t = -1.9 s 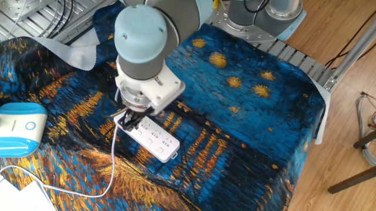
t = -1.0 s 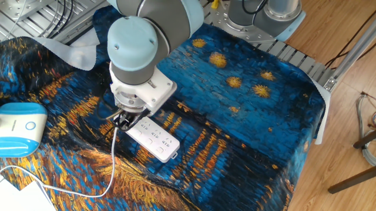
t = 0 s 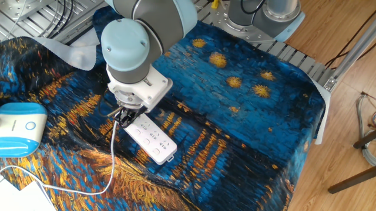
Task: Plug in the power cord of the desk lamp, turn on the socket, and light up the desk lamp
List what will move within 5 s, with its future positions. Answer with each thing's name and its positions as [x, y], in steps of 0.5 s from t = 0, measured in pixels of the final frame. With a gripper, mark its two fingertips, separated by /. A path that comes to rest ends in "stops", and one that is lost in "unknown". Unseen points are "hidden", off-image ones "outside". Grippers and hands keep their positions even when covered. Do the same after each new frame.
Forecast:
white lamp plug with cord: [130, 118] [131, 118] [131, 116] [133, 116] [134, 115] [136, 114] [137, 114] [137, 114] hidden hidden hidden
gripper: [145, 105]/[131, 120] [144, 107]/[130, 122] [141, 108]/[126, 122] [142, 105]/[128, 119] [146, 104]/[131, 118] [150, 104]/[134, 119] [153, 103]/[136, 118] [162, 106]/[144, 117] [169, 115]/[152, 124] [169, 123]/[158, 128] [162, 129]/[162, 130]

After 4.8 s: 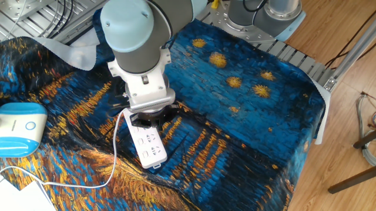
gripper: [162, 128]/[161, 128] [162, 132]/[161, 132] [141, 125]/[141, 125] [118, 117]/[117, 117] [109, 110]/[109, 110] [115, 107]/[113, 107] [118, 106]/[112, 108] [120, 106]/[115, 107] [120, 109]/[118, 110] [127, 114]/[126, 115] [131, 113]/[130, 113]

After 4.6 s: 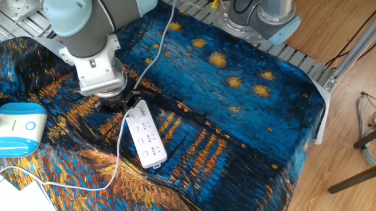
gripper: [127, 115]/[127, 115] [131, 113]/[131, 113] [133, 108]/[133, 109] [132, 112]/[131, 113] [133, 113]/[133, 113] [134, 114]/[134, 114] [136, 114]/[135, 114] [135, 116]/[135, 116] [134, 117]/[133, 117] stops

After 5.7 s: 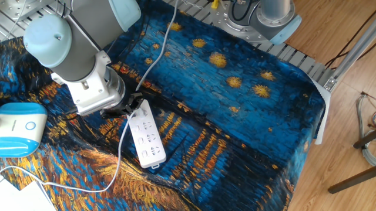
gripper: [134, 115]/[134, 115] [134, 116]/[133, 117] [130, 111]/[130, 111] [135, 110]/[135, 111] [136, 112]/[136, 113] [135, 115]/[135, 115] [133, 114]/[133, 114] [132, 118]/[132, 118] [129, 114]/[129, 114] [124, 110]/[124, 110] [116, 113]/[116, 113]

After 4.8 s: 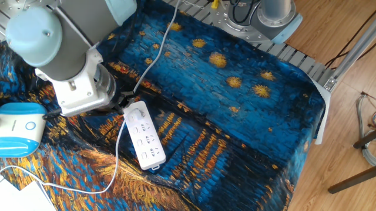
gripper: [122, 112]/[121, 112] [110, 114]/[110, 114] [108, 116]/[107, 117] [109, 122]/[108, 122] [83, 119]/[83, 119] [55, 126]/[54, 126] [45, 122]/[44, 122] [40, 122]/[39, 122] [44, 119]/[43, 119] [44, 117]/[44, 117] [36, 123]/[35, 123]

